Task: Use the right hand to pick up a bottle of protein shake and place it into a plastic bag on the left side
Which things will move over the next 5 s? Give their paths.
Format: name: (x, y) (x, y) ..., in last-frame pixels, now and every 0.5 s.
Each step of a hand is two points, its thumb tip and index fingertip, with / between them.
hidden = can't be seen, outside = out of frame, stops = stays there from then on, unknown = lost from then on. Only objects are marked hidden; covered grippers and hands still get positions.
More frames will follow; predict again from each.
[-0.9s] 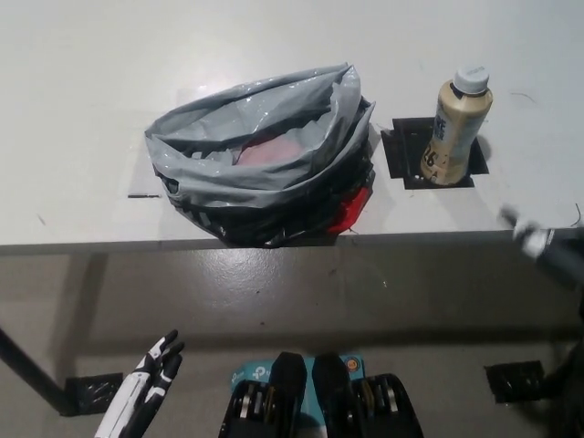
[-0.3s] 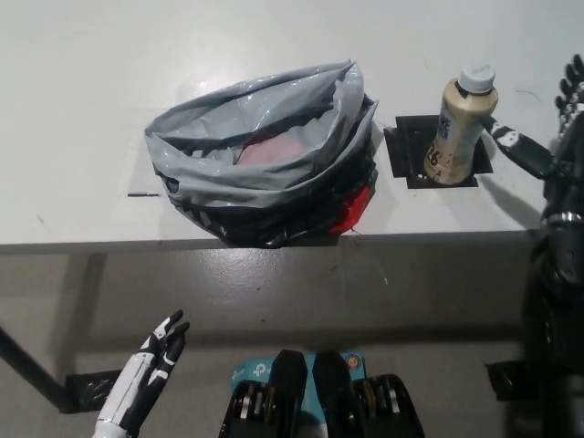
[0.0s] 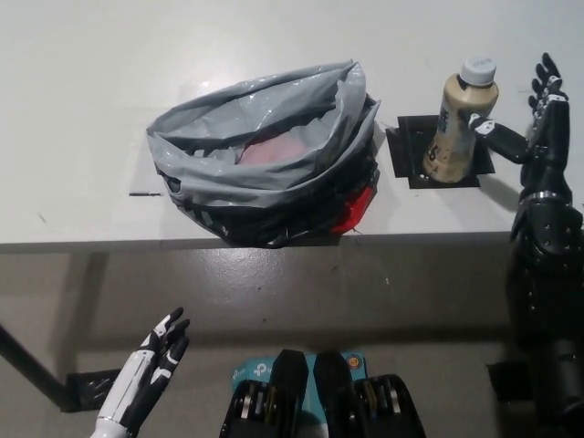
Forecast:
beige protein shake bottle: (460, 125) (454, 127) (459, 121) (464, 84) (381, 28) (222, 26) (269, 78) (278, 136) (281, 146) stops
left robot hand: (186, 339)/(181, 309) (187, 334)/(182, 304) (190, 328)/(184, 297) (188, 323)/(186, 293) (189, 322)/(189, 292) (191, 318)/(196, 285) (204, 302)/(203, 268) (211, 295)/(209, 263) (221, 293)/(215, 258) (217, 285)/(212, 251) (215, 281)/(214, 253)
right robot hand: (461, 112)/(546, 54) (433, 131)/(506, 68) (432, 138)/(470, 106) (435, 94)/(473, 71) (337, 32)/(373, 23) (222, 53)/(230, 0) (282, 109)/(275, 48) (297, 146)/(292, 71) (250, 100)/(245, 11) (422, 0)/(456, 0) (424, 193)/(480, 29)

